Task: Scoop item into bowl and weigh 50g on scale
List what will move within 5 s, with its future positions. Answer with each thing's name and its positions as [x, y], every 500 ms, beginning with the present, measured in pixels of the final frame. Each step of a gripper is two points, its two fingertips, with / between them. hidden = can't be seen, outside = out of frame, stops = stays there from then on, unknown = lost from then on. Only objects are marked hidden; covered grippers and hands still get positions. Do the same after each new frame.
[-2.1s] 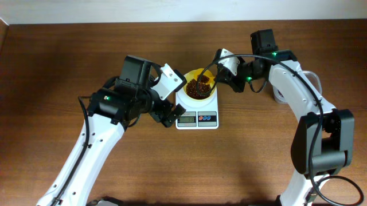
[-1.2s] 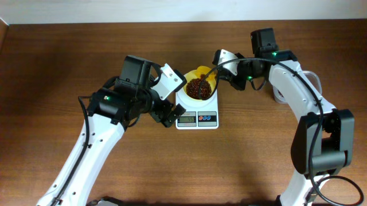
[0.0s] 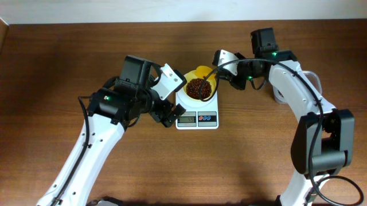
yellow measuring scoop: [208, 73] [208, 69] [207, 64] [207, 60] [294, 25] [306, 29] [303, 45] [301, 66] [299, 86] stops
robot's right gripper: [217, 76]/[217, 76] [217, 77]/[217, 77] [217, 78]/[217, 78] [215, 63]/[215, 63] [293, 31]/[293, 31] [306, 32]/[306, 32] [304, 45]/[304, 45] [301, 73]/[301, 73] [298, 88]/[298, 89] [300, 90]/[300, 90] [295, 83]/[296, 91]

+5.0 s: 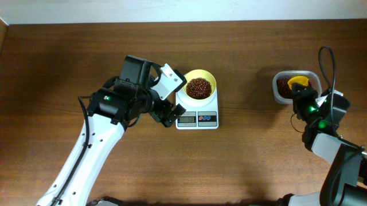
yellow measuring scoop: [298, 86] [297, 87] [298, 87] [297, 87] [296, 88] [295, 90] [292, 93] stops
robot's right gripper: [295, 85]/[296, 91] [296, 74]/[298, 89] [295, 81]/[295, 89] [294, 77]/[294, 89] [294, 72]/[291, 89] [286, 74]/[282, 92] [276, 84]/[274, 103] [279, 92]/[279, 113] [309, 95]/[309, 115] [310, 95]/[310, 115] [303, 100]/[308, 119]

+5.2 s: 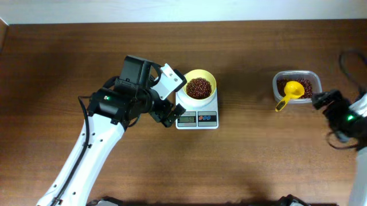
robot's left gripper: [164, 90]/[184, 111] [164, 90]/[184, 111] [174, 99]/[176, 102] [176, 100]/[176, 100] [190, 104]/[190, 104] [183, 97]/[204, 115] [184, 91]/[206, 109] [177, 97]/[198, 119] [124, 117]/[153, 128] [117, 123]/[146, 130] [117, 123]/[146, 130]
robot's right gripper: [313, 96]/[330, 119] [330, 95]/[360, 115] [325, 98]/[353, 118] [324, 96]/[353, 114] [307, 90]/[339, 99] stops

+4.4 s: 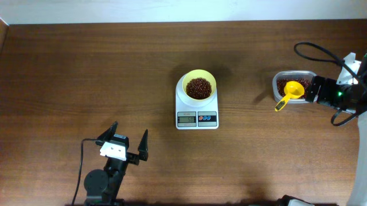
robot's right gripper: [307, 90]/[339, 99] [307, 90]/[339, 99] [280, 87]/[313, 86] [263, 122]/[291, 120] [259, 127]/[289, 121] stops

